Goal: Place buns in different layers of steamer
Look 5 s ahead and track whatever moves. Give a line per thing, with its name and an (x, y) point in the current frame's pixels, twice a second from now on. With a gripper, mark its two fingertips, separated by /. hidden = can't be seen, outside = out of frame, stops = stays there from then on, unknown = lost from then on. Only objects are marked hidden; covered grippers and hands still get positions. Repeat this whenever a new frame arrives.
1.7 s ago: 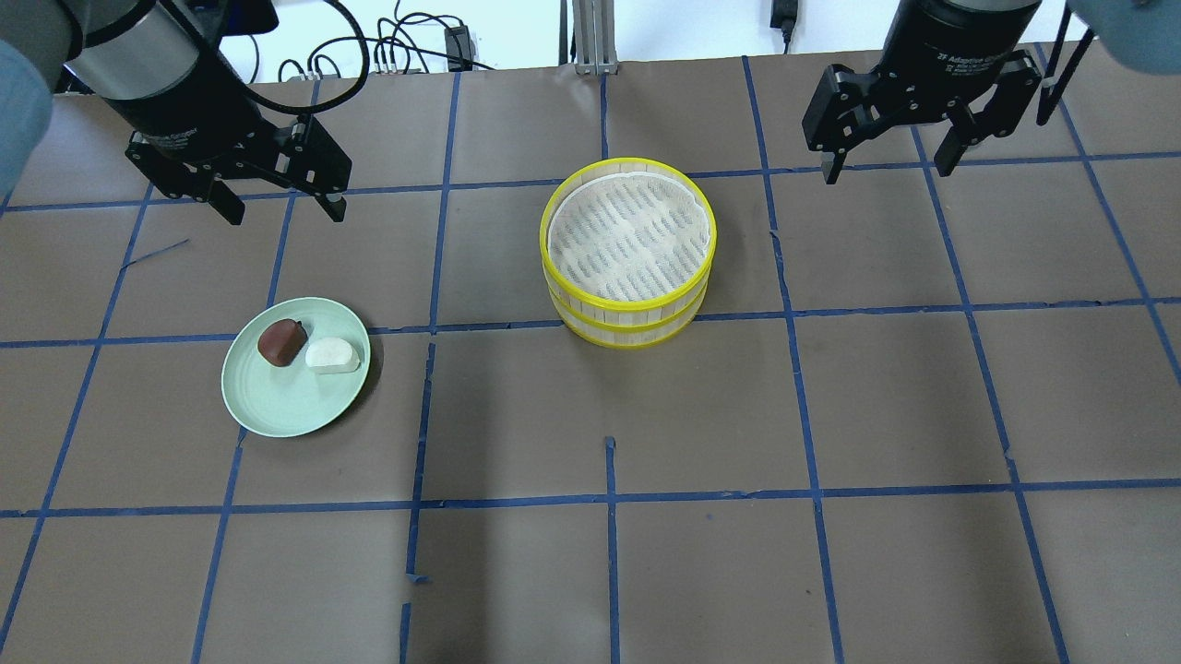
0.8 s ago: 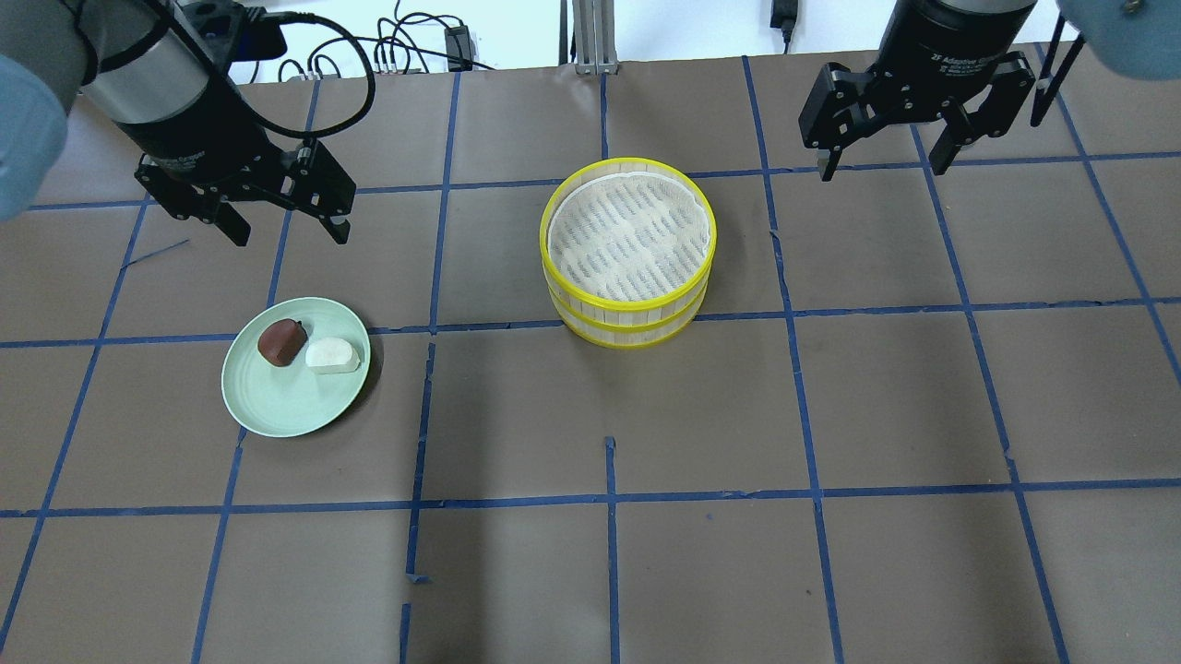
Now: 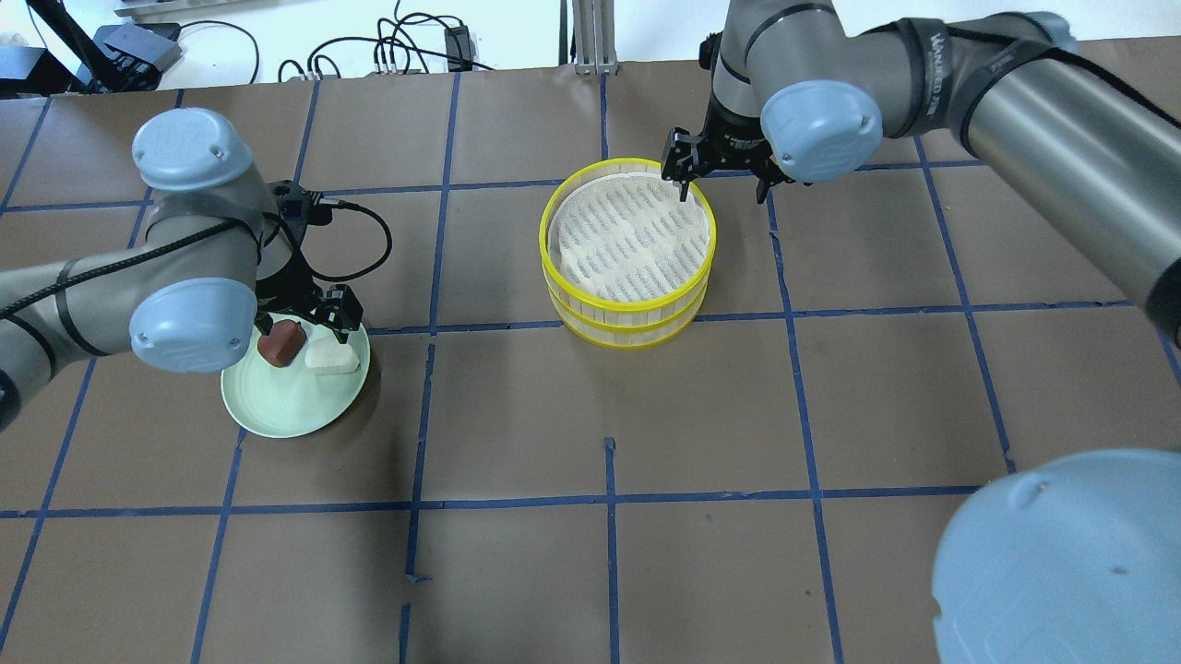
yellow-rimmed steamer tray: (627, 242) (635, 239) (642, 236) (675, 231) (798, 216) (886, 212) (905, 215) (906, 216) (906, 215) (903, 214) (877, 208)
white bun: (332, 356) (332, 356) (332, 356) (332, 356) (332, 356) (326, 355) (319, 328) (338, 285) (443, 260) (575, 241) (620, 228)
robot's left gripper: (272, 330)/(343, 338) (289, 329)/(354, 337) (294, 334)/(357, 341) (291, 331)/(354, 337) (294, 342)/(355, 346) (308, 352)/(345, 353) (312, 325)/(319, 325) (338, 269)/(346, 269) (491, 249)/(499, 248) (591, 235)/(596, 233) (581, 233)/(620, 219)
robot's right gripper: (686, 193)/(757, 196) (680, 231)/(739, 235) (704, 240)/(715, 240) (752, 222)/(758, 222) (886, 200)/(893, 199) (976, 192)/(984, 191) (988, 194)/(995, 193) (989, 194)/(997, 193) (988, 194)/(995, 193) stops

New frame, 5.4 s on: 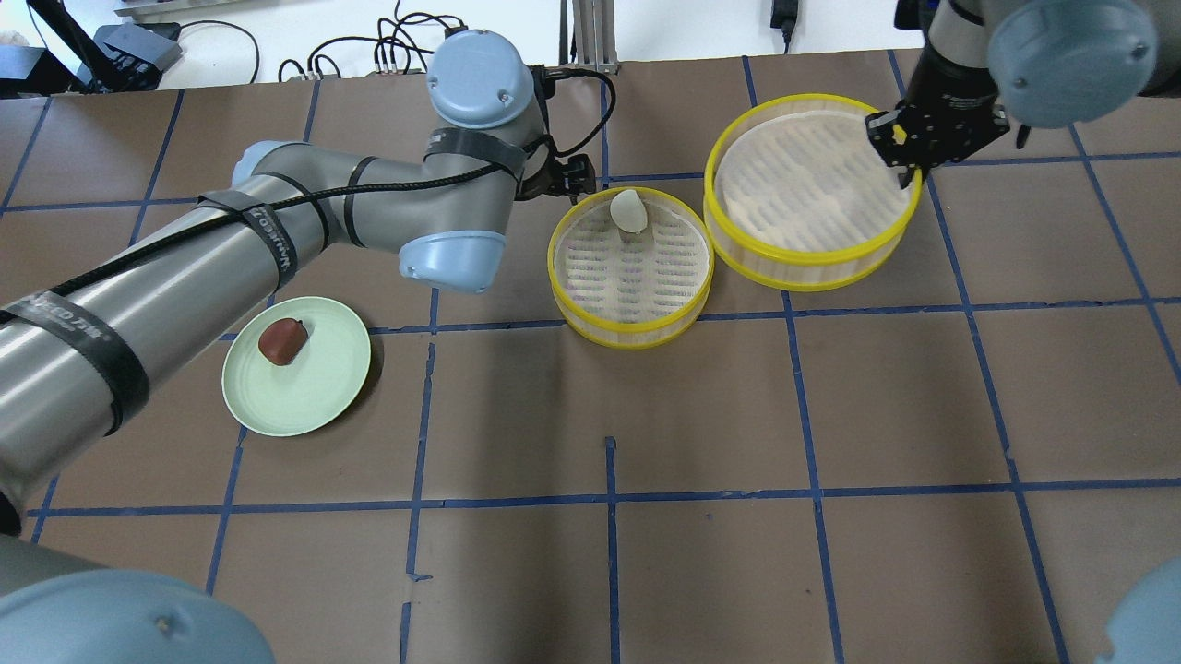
yellow-rimmed steamer tray: (812, 192) (690, 198) (633, 213) (629, 227) (627, 235) stops
brown bun: (280, 341) (280, 341) (280, 341) (280, 343) (280, 341) (283, 321) (316, 279) (363, 255) (380, 251) (404, 242) (444, 226)
robot's left gripper: (505, 208)/(573, 202) (341, 227)/(410, 236) (250, 301)/(315, 312) (249, 322)/(311, 332) (276, 338)/(297, 341) (279, 309)/(284, 310) (321, 263)/(327, 263) (366, 243)/(372, 244) (382, 239)/(388, 239) (390, 237)/(396, 237) (424, 224)/(430, 223)
robot's right gripper: (902, 184)/(910, 184) (755, 204)/(763, 205) (717, 223)/(723, 224) (708, 246)/(715, 247) (710, 244)/(716, 245) (708, 246)/(715, 247) (708, 248)/(715, 249) (708, 247)/(715, 248) (708, 244)/(715, 245) (708, 253)/(715, 254) (701, 252)/(723, 255)

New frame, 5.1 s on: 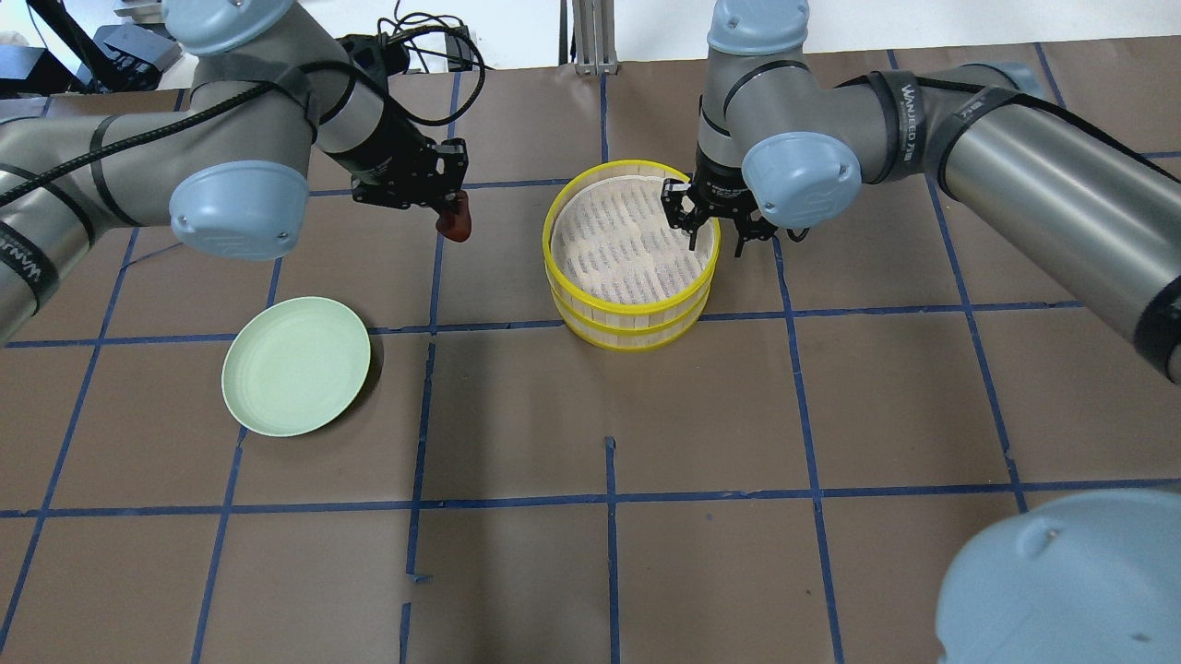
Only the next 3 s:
brown bun: (454, 221) (561, 201) (604, 214) (610, 231) (600, 221) (611, 206) (620, 194)
robot's left gripper: (448, 213)/(454, 211) (558, 192)/(563, 189) (616, 210)/(622, 206) (609, 232)/(661, 199) (578, 219)/(646, 194) (484, 205)/(558, 195) (321, 241)/(408, 237)
robot's right gripper: (698, 246)/(730, 251) (762, 190)/(822, 195) (832, 167)/(916, 168) (832, 179)/(931, 180) (833, 182)/(938, 183) (839, 180)/(944, 181) (844, 177)/(950, 177)

